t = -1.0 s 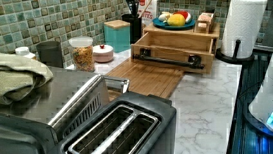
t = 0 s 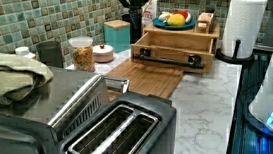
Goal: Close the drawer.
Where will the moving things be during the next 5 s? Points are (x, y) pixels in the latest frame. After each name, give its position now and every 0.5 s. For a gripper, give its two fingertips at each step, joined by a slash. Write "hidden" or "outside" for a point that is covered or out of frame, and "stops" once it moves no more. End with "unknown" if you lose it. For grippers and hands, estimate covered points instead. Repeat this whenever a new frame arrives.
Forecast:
wooden drawer with black handle: (174, 51) (174, 51) (174, 51) (174, 51) (174, 51) (175, 51) (175, 50) (179, 43) (181, 39) stops
black robot gripper: (135, 28)/(137, 27) (138, 40)/(139, 39) (141, 54)/(143, 53) (146, 61)/(148, 60) (152, 67)/(154, 66) (160, 71)/(163, 70) (163, 69)/(165, 68) (166, 61)/(168, 60) (170, 54)/(172, 53) stops

